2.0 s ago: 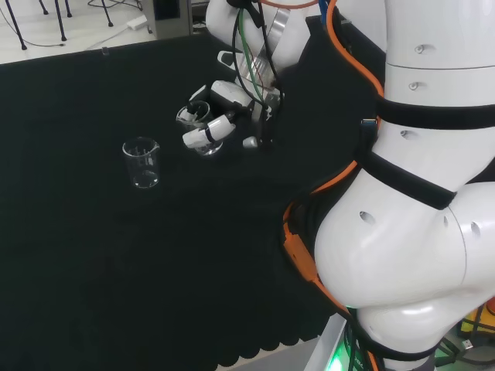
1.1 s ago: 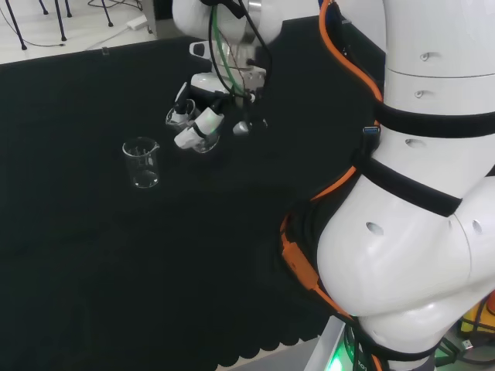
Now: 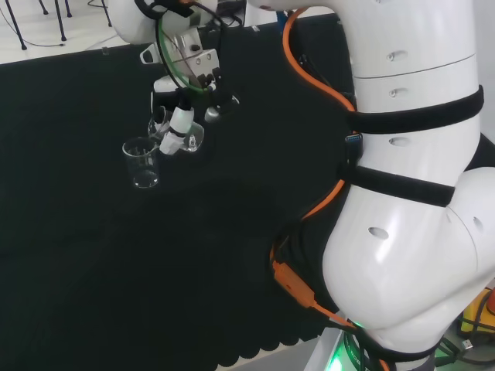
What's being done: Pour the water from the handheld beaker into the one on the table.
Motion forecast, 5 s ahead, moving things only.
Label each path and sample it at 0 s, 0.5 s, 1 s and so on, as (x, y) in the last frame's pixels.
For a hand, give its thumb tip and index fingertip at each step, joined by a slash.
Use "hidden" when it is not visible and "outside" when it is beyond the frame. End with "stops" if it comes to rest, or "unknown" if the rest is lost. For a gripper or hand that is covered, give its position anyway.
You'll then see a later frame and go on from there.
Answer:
clear glass beaker: (176, 131) (177, 129) (176, 128) (175, 128) (169, 127) (168, 127) (167, 125) (166, 123) (161, 119) (163, 124) (163, 128)
white and black robot hand: (167, 149)/(160, 125) (169, 149)/(161, 126) (169, 149)/(161, 126) (168, 148)/(159, 126) (162, 149)/(154, 127) (162, 148)/(153, 127) (162, 147)/(153, 126) (160, 146)/(151, 124) (157, 142)/(147, 120) (159, 148)/(149, 126) (159, 151)/(149, 129)

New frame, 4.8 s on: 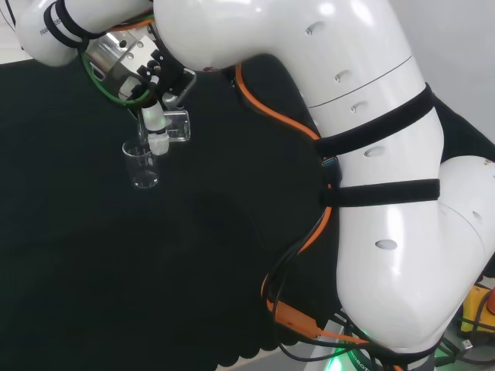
clear glass beaker: (164, 128) (162, 128) (160, 125) (159, 124) (157, 124) (156, 123) (155, 123) (155, 123) (157, 123) (165, 122) (163, 120)
robot's hand: (163, 139) (161, 139) (160, 137) (158, 136) (157, 135) (155, 133) (160, 138) (156, 133) (157, 133) (166, 133) (165, 130)

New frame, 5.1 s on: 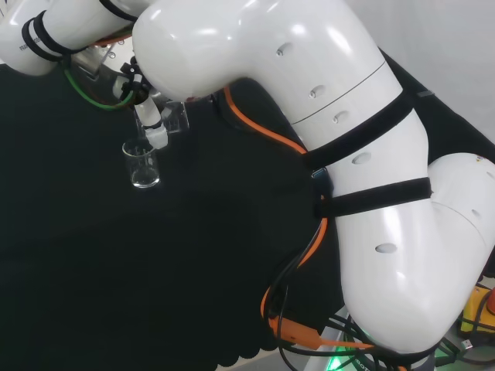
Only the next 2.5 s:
clear glass beaker: (162, 120) (162, 120) (170, 117) (172, 111) (173, 104) (173, 100)
white and black robot hand: (160, 145)/(149, 123) (159, 145)/(148, 123) (166, 141)/(156, 119) (166, 136)/(157, 114) (165, 128)/(157, 105) (165, 123)/(158, 100)

